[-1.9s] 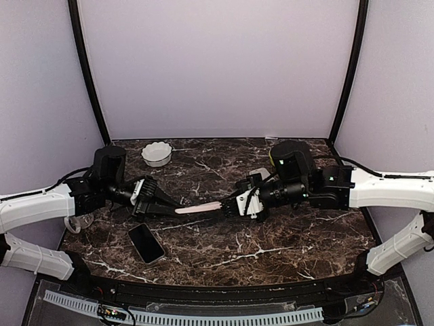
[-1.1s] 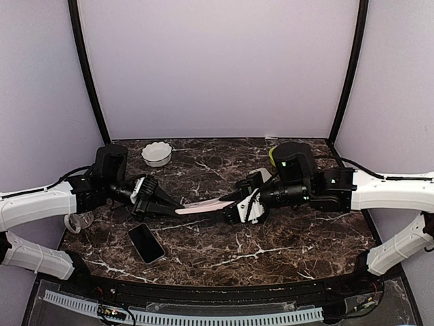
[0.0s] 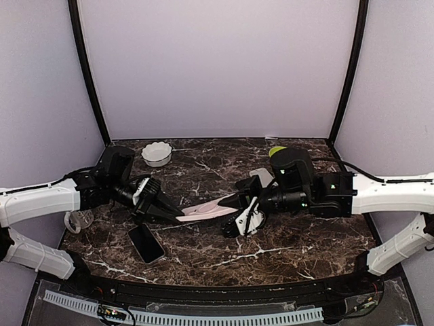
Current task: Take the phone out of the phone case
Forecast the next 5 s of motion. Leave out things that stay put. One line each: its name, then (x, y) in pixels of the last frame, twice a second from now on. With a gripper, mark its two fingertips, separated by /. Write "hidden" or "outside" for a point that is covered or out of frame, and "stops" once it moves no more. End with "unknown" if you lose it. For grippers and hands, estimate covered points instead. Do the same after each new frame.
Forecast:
pink phone case: (208, 209) (208, 211) (206, 203) (209, 209) (209, 213) (202, 211) (199, 209) (198, 204) (199, 197) (225, 140) (218, 142)
purple-edged phone: (208, 211) (208, 213) (206, 205) (209, 210) (209, 215) (202, 214) (200, 213) (199, 209) (199, 202) (222, 146) (215, 146)
robot's left gripper: (183, 217)/(180, 223) (183, 219)/(179, 225) (179, 206)/(177, 213) (181, 211)/(180, 216) (183, 214)/(182, 219) (182, 206)/(181, 213) (181, 191)/(182, 204) (178, 183)/(180, 198) (177, 178)/(179, 192) (175, 195)/(176, 208) (176, 203)/(176, 216)
robot's right gripper: (220, 209)/(219, 205) (219, 211)/(218, 208) (218, 205)/(217, 202) (221, 209)/(220, 206) (221, 214)/(219, 211) (218, 217)/(217, 212) (213, 215)/(213, 211) (213, 212)/(213, 208) (214, 208)/(214, 204) (247, 148)/(249, 142) (227, 155)/(229, 151)

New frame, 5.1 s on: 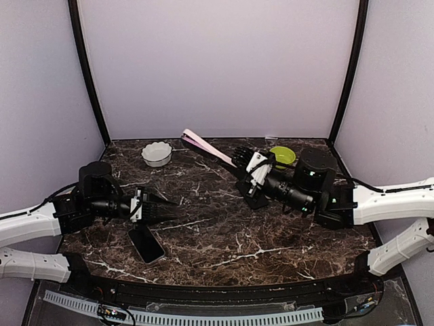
pink phone case: (212, 150) (201, 179) (200, 192) (197, 197) (193, 199) (189, 201) (186, 205) (193, 215) (195, 219) (197, 225) (197, 223)
purple-edged phone: (210, 153) (201, 183) (200, 196) (198, 201) (193, 203) (189, 205) (186, 208) (192, 218) (194, 222) stops
robot's left gripper: (176, 205)/(176, 217) (171, 198)/(170, 217) (171, 193)/(171, 209) (172, 195)/(172, 210) (173, 201)/(173, 205) (171, 196)/(171, 199) (168, 206)/(168, 209) (177, 218)/(177, 220) (181, 217)/(180, 220) (180, 222)/(179, 225) (180, 222)/(180, 225)
robot's right gripper: (222, 164)/(224, 160) (213, 189)/(213, 185) (215, 201)/(215, 197) (213, 206)/(213, 202) (206, 207)/(206, 203) (206, 206)/(219, 170) (235, 198)/(255, 174) (215, 200)/(232, 173) (189, 215)/(201, 190) (174, 217)/(184, 195) (175, 218)/(184, 199)

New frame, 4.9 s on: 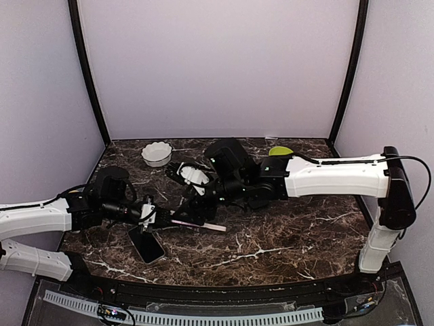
pink phone case: (197, 223) (197, 222) (196, 220) (195, 218) (195, 217) (194, 215) (195, 212) (206, 210) (224, 208) stops
purple-edged phone: (195, 225) (195, 225) (194, 223) (193, 223) (193, 224) (192, 224) (190, 222) (186, 215) (179, 202) (177, 208) (175, 214)
robot's left gripper: (180, 221)/(179, 224) (180, 221)/(179, 223) (179, 219)/(179, 221) (178, 219)/(178, 221) (177, 220)/(177, 222) (177, 219)/(176, 221) (175, 217)/(175, 220) (173, 214)/(172, 217) (165, 200)/(166, 202) (163, 206)/(163, 208) (162, 214)/(162, 216)
robot's right gripper: (175, 217)/(184, 197) (176, 215)/(184, 200) (179, 215)/(186, 203) (184, 217)/(190, 205) (192, 220)/(198, 210) (196, 221)/(201, 213) (198, 217)/(201, 213) (206, 215)/(208, 212) (235, 207)/(237, 206) (226, 203)/(228, 202) (228, 185)/(241, 179)

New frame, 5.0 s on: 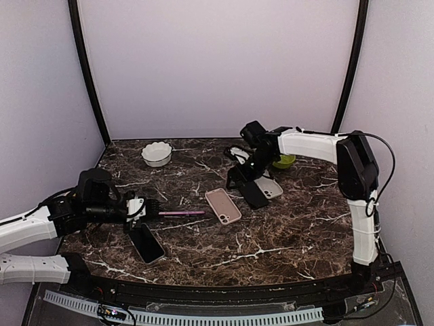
purple-edged phone: (175, 214) (178, 214) (182, 215) (184, 214) (182, 213) (185, 217) (191, 213) (196, 208) (199, 213) (199, 214) hidden
robot's left gripper: (162, 213)/(162, 215) (164, 215)/(164, 217) (169, 213)/(169, 215) (168, 213)/(168, 216) (167, 213)/(167, 215) (162, 197)/(163, 230) (137, 172)/(156, 198) (123, 156)/(147, 174) (124, 160)/(149, 178) (126, 164)/(151, 176) (115, 201)/(142, 202)
robot's right gripper: (228, 188)/(241, 182) (232, 178)/(244, 166) (223, 234)/(221, 208) (201, 225)/(201, 210) (195, 223)/(195, 216) (194, 221)/(194, 219) (199, 211)/(200, 211) (201, 210)/(203, 211) (214, 213)/(221, 215) (211, 203)/(222, 201) (170, 215)/(196, 200)

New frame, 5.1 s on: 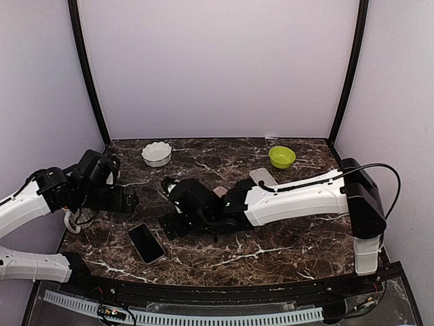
black phone in clear case: (146, 243) (146, 243) (146, 243) hidden hidden hidden (166, 247) (176, 240) (175, 216) (171, 203) (168, 194)
robot's left gripper: (111, 199)/(137, 200) (107, 188)/(132, 192) (100, 183)/(126, 185) (100, 182)/(125, 185) (101, 183)/(126, 186) (101, 183)/(126, 186) (110, 189)/(136, 194) (131, 198)/(152, 204) (134, 197)/(151, 196) (137, 203)/(149, 197) (145, 200)/(150, 195)
robot's right gripper: (162, 222)/(188, 207) (156, 250)/(181, 234) (144, 251)/(169, 236) (139, 254)/(164, 240) (135, 253)/(160, 240) (142, 254)/(163, 241) (161, 256)/(179, 241) (181, 251)/(194, 231) (181, 233)/(195, 212) (176, 215)/(192, 193) (170, 210)/(188, 188)

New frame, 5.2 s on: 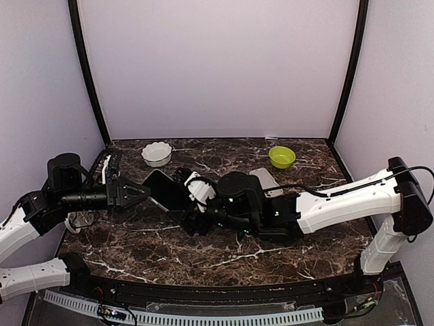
black phone in clear case: (167, 192) (168, 197) (170, 193) (173, 173) (174, 145) (172, 131) (172, 128) (171, 129) (171, 136) (178, 150) (193, 157)
robot's left gripper: (146, 196)/(150, 191) (150, 190)/(151, 186) (148, 187)/(149, 186) (152, 165)/(152, 165) (154, 138)/(154, 137) (149, 126)/(149, 125) (147, 123)/(147, 122) (147, 122)/(146, 121) (145, 129)/(143, 126) (128, 139)/(127, 139) (132, 145)/(134, 152)
robot's right gripper: (169, 211)/(186, 190) (167, 215)/(183, 192) (179, 197)/(200, 173) (212, 178)/(217, 167) (205, 152)/(206, 153) (201, 144)/(200, 147) (196, 145)/(195, 147) (190, 135)/(188, 136) (187, 141)/(186, 142) (198, 156)/(198, 155) (211, 178)/(212, 174)

